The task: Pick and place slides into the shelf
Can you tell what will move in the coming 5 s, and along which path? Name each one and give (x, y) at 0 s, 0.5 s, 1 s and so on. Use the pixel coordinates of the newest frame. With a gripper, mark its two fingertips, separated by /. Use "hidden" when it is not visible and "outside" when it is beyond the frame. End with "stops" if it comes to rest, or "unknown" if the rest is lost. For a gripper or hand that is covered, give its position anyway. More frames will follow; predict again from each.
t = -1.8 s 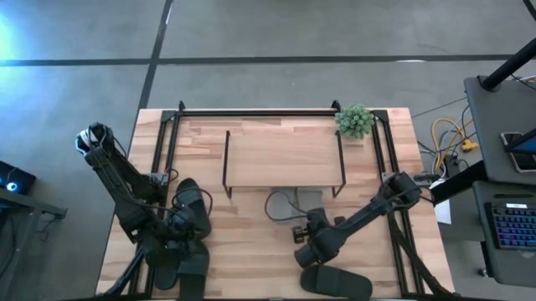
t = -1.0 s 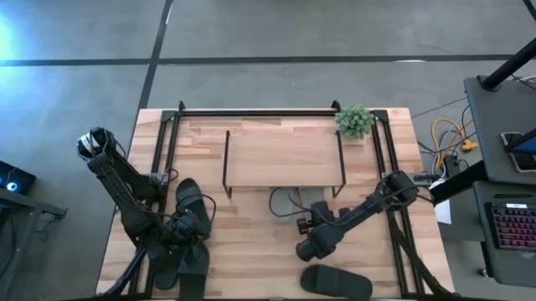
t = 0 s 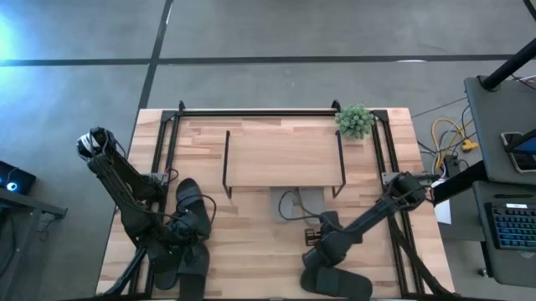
gray slide sandal: (282, 196) (282, 196) (282, 196) (282, 195) (281, 191) (281, 183) stops
gray slide sandal: (311, 197) (311, 196) (307, 188) stops
robot's right gripper: (332, 230)/(333, 230) (327, 222)/(328, 222) (314, 214)/(314, 213) (305, 226)/(306, 226) (285, 223)/(286, 223) (283, 210)/(284, 210) (298, 224)/(298, 224) (305, 215)/(306, 215) (303, 213)/(304, 213) (319, 265)/(322, 264) (333, 299)/(346, 295)

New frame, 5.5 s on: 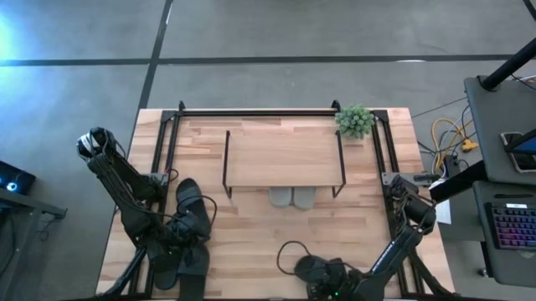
black slide sandal: (330, 278) (323, 266) (303, 219) (303, 168) (309, 161) (306, 159) (304, 157) stops
robot's left gripper: (210, 241)/(210, 241) (210, 241)/(210, 241) (210, 242)/(210, 242) (210, 244)/(210, 244) (210, 244)/(210, 244) (210, 244)/(210, 244) (216, 237)/(216, 237) (223, 231)/(223, 231) (228, 219)/(228, 219) (193, 205)/(193, 205) (187, 205)/(190, 211)
robot's right gripper: (317, 284)/(328, 280) (317, 271)/(317, 271) (290, 211)/(290, 211) (290, 167)/(290, 167) (297, 156)/(298, 157) (292, 153)/(297, 155) (281, 150)/(293, 153) (289, 150)/(301, 152) (287, 161)/(299, 162) (281, 183)/(293, 179) (286, 198)/(298, 193)

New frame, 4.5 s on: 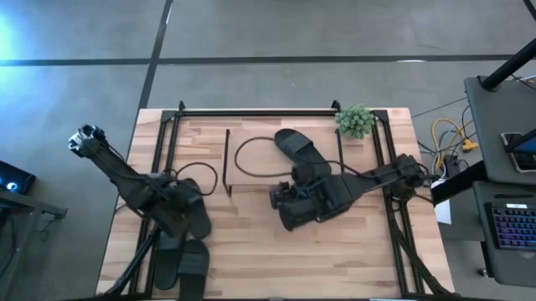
black slide sandal: (193, 208) (193, 208) (193, 208) (192, 208) (192, 208) (192, 210) (202, 218) (230, 205) (254, 174) (266, 165) (269, 162)
robot's left gripper: (193, 205)/(193, 205) (187, 205)/(190, 211) (186, 208)/(189, 216) (186, 207)/(189, 214) (182, 200)/(186, 207) (187, 201)/(187, 202) (194, 205)/(194, 205) (233, 190)/(233, 190) (254, 156)/(254, 156) (262, 149)/(262, 150) (263, 140)/(268, 149)
robot's right gripper: (281, 183)/(293, 179) (286, 198)/(298, 193) (286, 199)/(298, 195) (286, 200)/(298, 196) (286, 199)/(298, 195) (285, 195)/(297, 192) (289, 183)/(300, 181) (295, 175)/(307, 173) (313, 157)/(324, 154) (317, 160)/(328, 152) (331, 148)/(341, 138)

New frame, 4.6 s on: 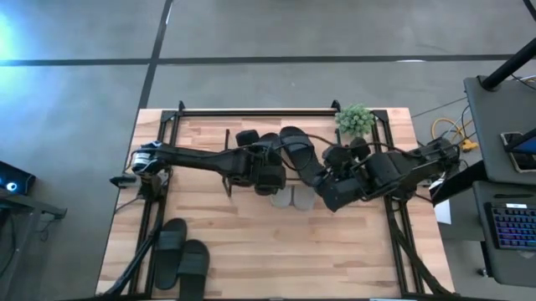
black slide sandal: (301, 156) (301, 156) (301, 156) (301, 156) (301, 156) (303, 154) (310, 150) (322, 153) (328, 158) stops
robot's left gripper: (262, 148)/(263, 150) (263, 140)/(268, 150) (252, 138)/(259, 148) (230, 137)/(238, 146) (222, 139)/(230, 146) (220, 143)/(228, 150) (221, 145)/(229, 151) stops
robot's right gripper: (318, 161)/(328, 152) (337, 145)/(347, 135) (331, 153)/(337, 141) (310, 155)/(310, 143) (304, 156)/(302, 144) (299, 147)/(298, 136) (304, 141)/(304, 141) (329, 135)/(329, 135) (331, 142)/(331, 142) (332, 149)/(332, 148) (332, 155)/(334, 147)

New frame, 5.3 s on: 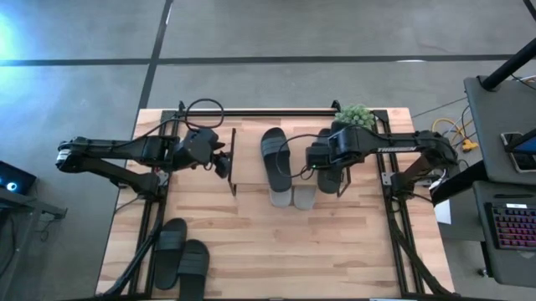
black slide sandal: (276, 160) (276, 160) (276, 160) (279, 158) (281, 157) (281, 157) (281, 157) (286, 157) (297, 158) (304, 158) (306, 159)
robot's left gripper: (225, 144)/(233, 151) (230, 147)/(237, 155) (252, 156)/(257, 165) (259, 146)/(265, 155) (247, 141)/(253, 150) (228, 132)/(234, 141) (221, 126)/(227, 135) (223, 127)/(230, 137) stops
robot's right gripper: (333, 155)/(334, 146) (322, 169)/(324, 158) (316, 154)/(319, 143) (303, 154)/(305, 143) (294, 158)/(295, 146) (282, 154)/(284, 144) (280, 155)/(281, 147) (287, 146)/(287, 146) (303, 143)/(303, 143) (310, 146)/(310, 146) (311, 150)/(312, 147)

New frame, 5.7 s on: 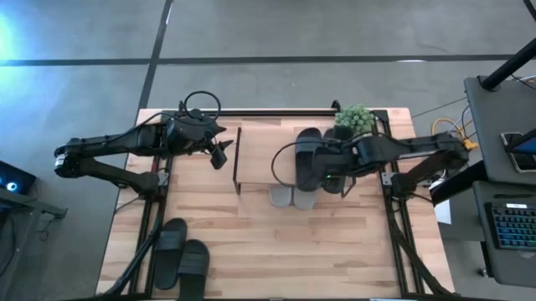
robot's left gripper: (226, 128)/(232, 138) (221, 124)/(228, 134) (214, 134)/(221, 140) (214, 155)/(220, 162) (224, 164)/(229, 171) (228, 170)/(232, 177) (228, 175)/(232, 182) (230, 176)/(234, 183) (225, 179)/(228, 186) (234, 199)/(233, 207) (244, 202)/(246, 209)
robot's right gripper: (323, 157)/(324, 150) (323, 153)/(326, 150) (293, 127)/(296, 125) (282, 126)/(285, 124) (274, 137)/(276, 134) (275, 138)/(276, 135) (279, 134)/(281, 132) (278, 139)/(280, 136) (291, 126)/(293, 123) (315, 126)/(317, 124) (324, 138)/(326, 135)

